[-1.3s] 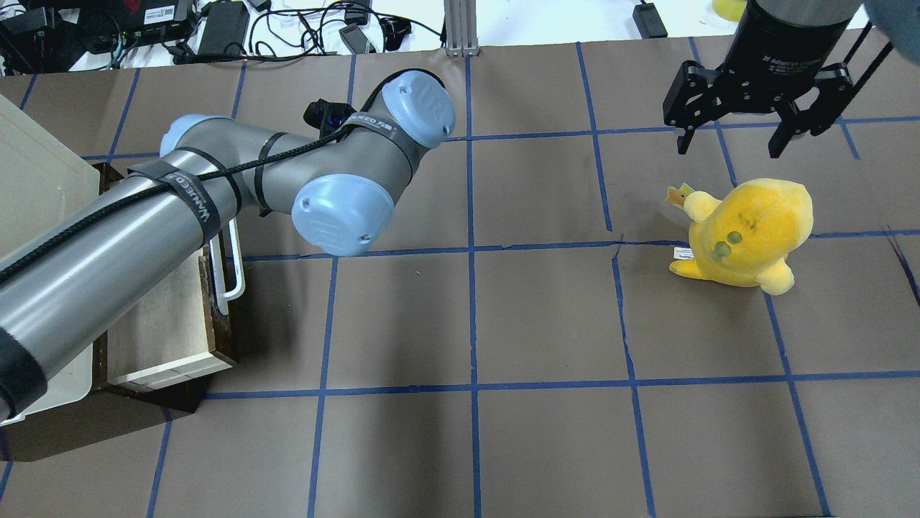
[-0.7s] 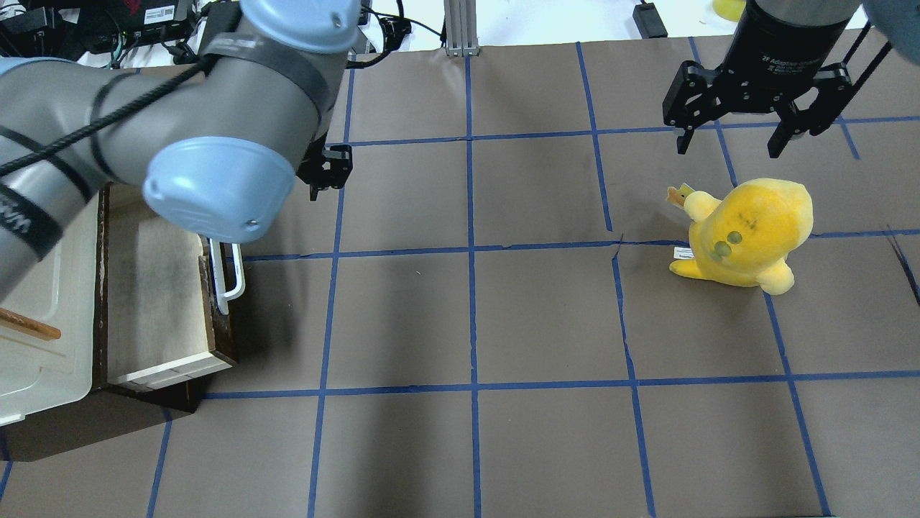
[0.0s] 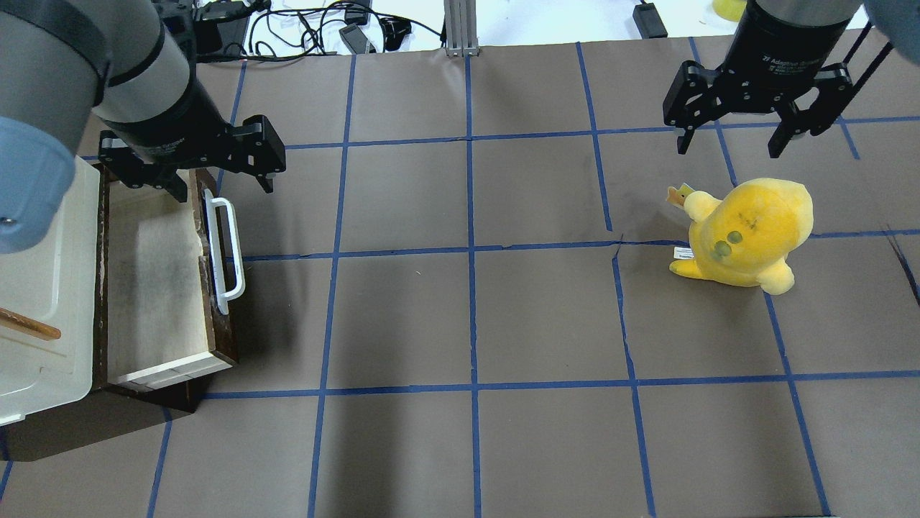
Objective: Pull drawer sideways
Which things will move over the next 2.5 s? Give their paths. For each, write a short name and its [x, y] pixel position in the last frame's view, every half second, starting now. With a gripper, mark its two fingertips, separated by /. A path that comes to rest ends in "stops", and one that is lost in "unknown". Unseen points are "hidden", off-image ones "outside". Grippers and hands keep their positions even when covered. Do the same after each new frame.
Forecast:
robot's left gripper: [188, 192]/[266, 180] [164, 184]/[242, 174] [168, 190]/[242, 184] [160, 179]/[238, 179] stops

